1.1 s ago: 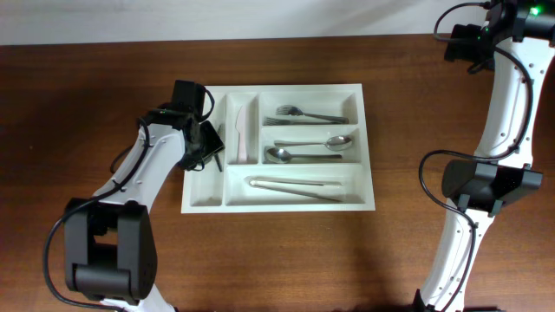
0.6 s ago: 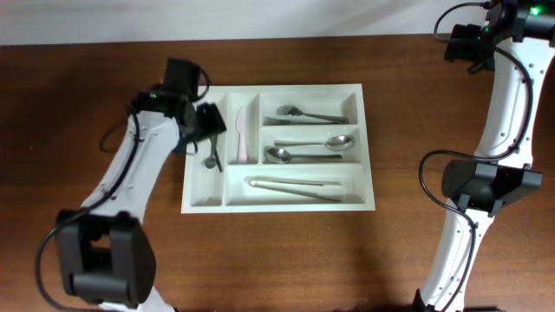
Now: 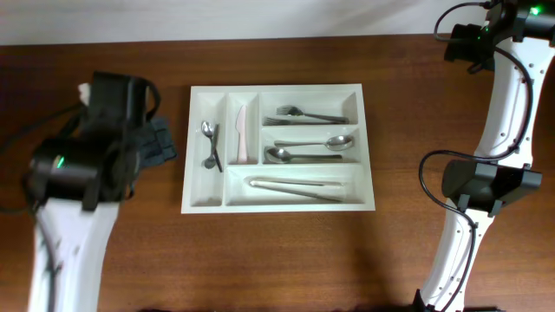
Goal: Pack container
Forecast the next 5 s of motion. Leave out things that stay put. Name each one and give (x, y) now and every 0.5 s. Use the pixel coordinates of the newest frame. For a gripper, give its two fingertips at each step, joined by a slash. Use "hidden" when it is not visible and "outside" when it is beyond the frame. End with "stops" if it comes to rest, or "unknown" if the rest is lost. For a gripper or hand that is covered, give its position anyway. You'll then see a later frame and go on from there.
robot's left gripper: (100, 156)/(156, 139) (55, 143)/(115, 119) (118, 182)/(171, 179) (129, 203)/(176, 199) stops
robot's right gripper: (455, 54)/(500, 65) (455, 54)/(500, 65) (455, 54)/(500, 65) (455, 54)/(500, 65) (455, 54)/(500, 65) (455, 54)/(500, 65) (451, 42)/(506, 52) (449, 111)/(506, 121) (400, 183)/(450, 179) (387, 198)/(431, 194) (383, 200)/(427, 195)

